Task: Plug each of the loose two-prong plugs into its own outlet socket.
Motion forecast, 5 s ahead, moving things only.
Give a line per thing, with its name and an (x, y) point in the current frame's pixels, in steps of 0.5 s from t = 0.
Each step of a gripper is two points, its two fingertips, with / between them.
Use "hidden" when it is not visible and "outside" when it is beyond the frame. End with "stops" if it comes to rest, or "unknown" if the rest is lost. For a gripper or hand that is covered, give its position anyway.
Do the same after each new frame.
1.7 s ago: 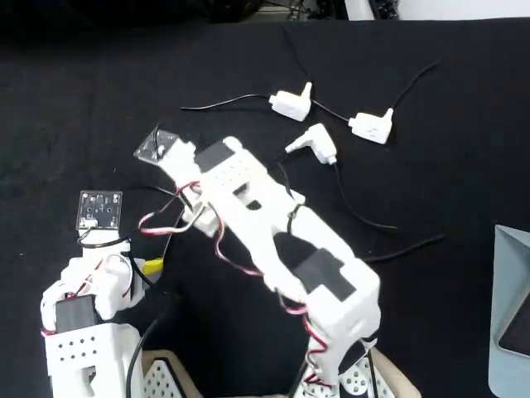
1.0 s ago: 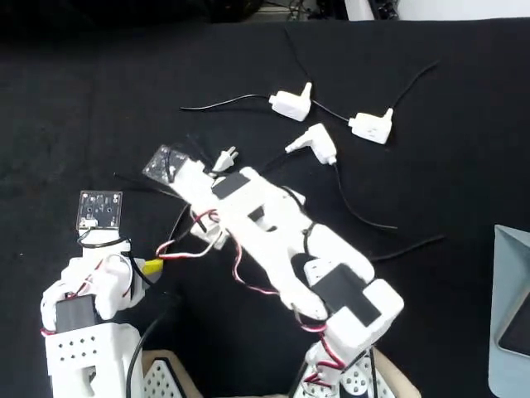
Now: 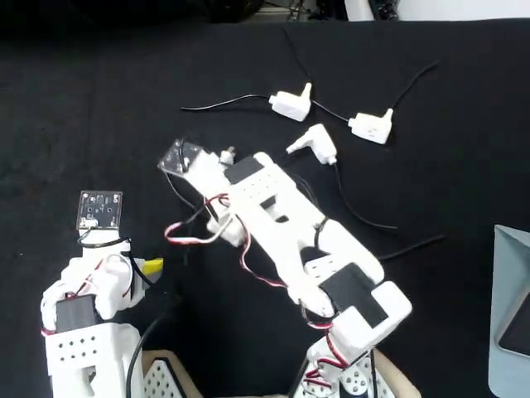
white two-prong plug with black cord: hidden hidden (262, 263) hidden (243, 169) (352, 145) (399, 149) (426, 151) (426, 151) (416, 150) (363, 160)
white outlet socket with black cord: (328, 269) (328, 269) (328, 269) hidden hidden (328, 269) (328, 269) (328, 269) (326, 267) hidden (243, 249)
left gripper: (162, 263)/(154, 266) (162, 263)/(154, 266) (162, 263)/(154, 266) (162, 261)/(154, 264) (161, 250)/(152, 253) (217, 257)/(203, 250) (277, 283)/(262, 261) (319, 300)/(306, 262) (328, 290)/(319, 254) (293, 271)/(283, 247) (256, 256)/(242, 237)
right gripper: (235, 227)/(246, 216) (248, 251)/(258, 241) (247, 252)/(257, 242) (229, 213)/(239, 204) (238, 177)/(253, 170) (341, 151)/(359, 153) (388, 146)/(405, 154) (417, 143)/(432, 154) (417, 143)/(432, 154) (405, 144)/(422, 155) (353, 158)/(371, 165)

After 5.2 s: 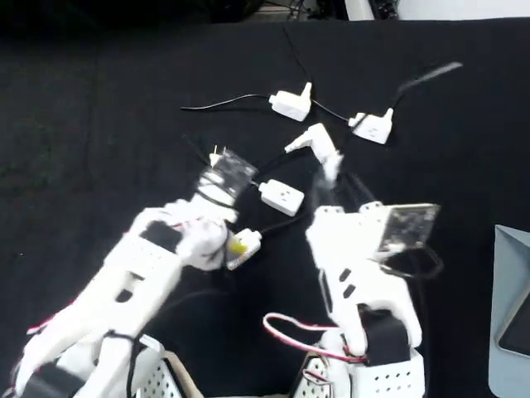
white two-prong plug with black cord: (332, 167) (297, 199) (261, 232) (232, 256) (231, 249) (229, 242) (229, 238) hidden hidden hidden hidden
white outlet socket with black cord: (243, 249) (231, 250) (220, 252) (210, 253) hidden hidden hidden hidden hidden hidden hidden
left gripper: (247, 250)/(231, 233) (239, 245)/(211, 226) (232, 240)/(190, 219) (219, 233)/(167, 214) (185, 218)/(133, 214) (151, 203)/(100, 214) (131, 194)/(79, 214) stops
right gripper: (323, 166)/(341, 172) (287, 200)/(304, 201) (252, 234)/(267, 230) (224, 260)/(238, 252) (224, 254)/(238, 245) (225, 248)/(238, 239) (225, 245)/(237, 236) (224, 247)/(236, 238) (225, 247)/(237, 238) (227, 246)/(239, 237) (267, 196)/(281, 189)

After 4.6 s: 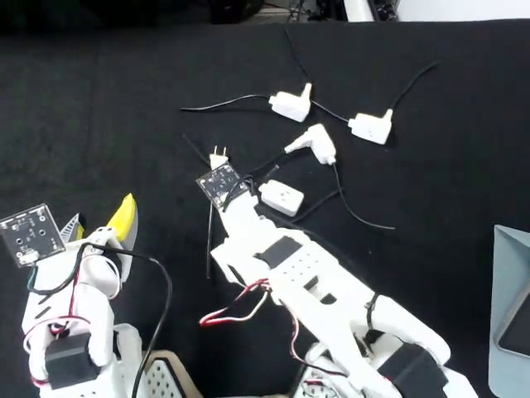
white two-prong plug with black cord: (218, 163) (218, 163) (218, 163) hidden hidden hidden hidden (205, 120) (209, 117) (210, 124) (210, 124)
left gripper: (131, 194)/(79, 214) (131, 194)/(80, 214) (131, 194)/(80, 214) (131, 194)/(81, 214) (131, 194)/(81, 213) (132, 194)/(82, 213) (132, 194)/(82, 213) (132, 194)/(82, 213) (131, 193)/(82, 212) (128, 197)/(78, 217) (122, 204)/(73, 226)
right gripper: (227, 246)/(239, 237) (277, 184)/(291, 177) (326, 121)/(343, 118) (287, 139)/(307, 134) (247, 158)/(271, 151) (207, 176)/(234, 167) (212, 164)/(225, 160) (204, 142)/(216, 138) (218, 150)/(236, 142) (232, 181)/(257, 168) (211, 166)/(238, 154)

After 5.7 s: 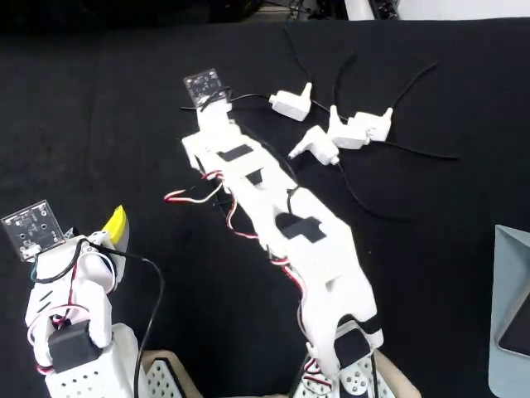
white two-prong plug with black cord: hidden hidden (186, 119) (220, 167) (254, 234) (263, 267) hidden hidden hidden (252, 252) hidden
left gripper: (121, 206)/(73, 227) (121, 206)/(73, 227) (121, 206)/(73, 227) (126, 222)/(88, 240) (126, 222)/(88, 240) (126, 222)/(88, 240) (126, 222)/(88, 240) (126, 222)/(88, 240) (126, 222)/(88, 240) (127, 224)/(89, 240) (121, 230)/(96, 240)
right gripper: (197, 138)/(222, 129) (207, 135)/(219, 131) (181, 132)/(195, 127) (214, 177)/(229, 172) (248, 246)/(263, 241) (258, 273)/(272, 268) (265, 274)/(278, 266) (259, 270)/(272, 263) (254, 267)/(267, 258) (251, 261)/(271, 248) (254, 263)/(266, 241)

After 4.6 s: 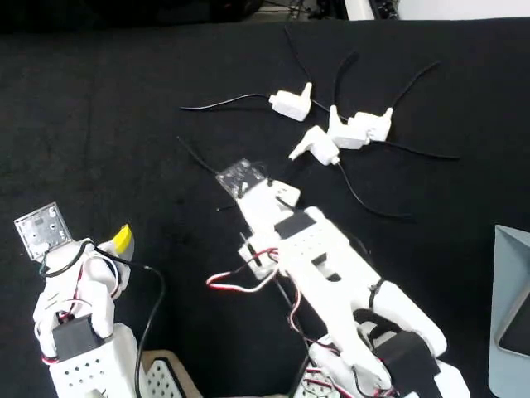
white two-prong plug with black cord: (252, 252) hidden hidden hidden hidden hidden (254, 285) (254, 285) (254, 285) (284, 275) (314, 266)
left gripper: (127, 224)/(89, 240) (120, 232)/(98, 240) (118, 234)/(102, 241) stops
right gripper: (251, 260)/(272, 245) (255, 264)/(265, 240) (272, 280)/(262, 262) (274, 280)/(266, 254) (270, 280)/(271, 253) (261, 278)/(277, 257) (253, 280)/(279, 263) (257, 267)/(283, 264) (261, 270)/(280, 274) (285, 264)/(302, 264) (308, 258)/(324, 255)

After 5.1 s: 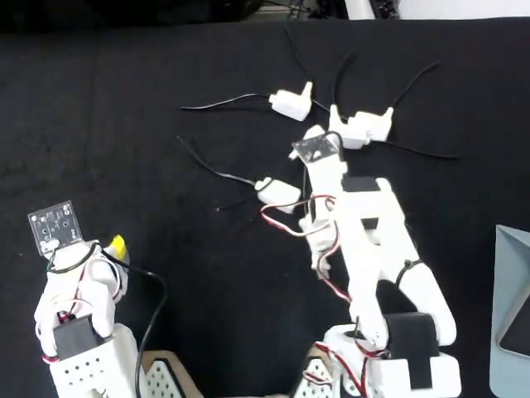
white two-prong plug with black cord: (320, 264) (317, 265) (318, 266) (320, 267) (317, 268) (317, 272) (317, 277) hidden hidden hidden hidden
left gripper: (119, 235)/(103, 242) (119, 235)/(103, 242) (119, 235)/(103, 242) (119, 235)/(103, 242) (119, 235)/(103, 242) (119, 235)/(103, 242) (119, 235)/(103, 242) (119, 235)/(103, 242) (114, 209)/(83, 223) (147, 185)/(108, 193) (176, 177)/(137, 180)
right gripper: (313, 256)/(328, 253) (309, 258)/(326, 253) (306, 264)/(328, 255) (311, 264)/(329, 257) (308, 265)/(327, 257) (308, 268)/(325, 261) (309, 273)/(324, 267) (310, 273)/(323, 267) (290, 234)/(303, 227) (236, 225)/(249, 216) (203, 247)/(215, 236)

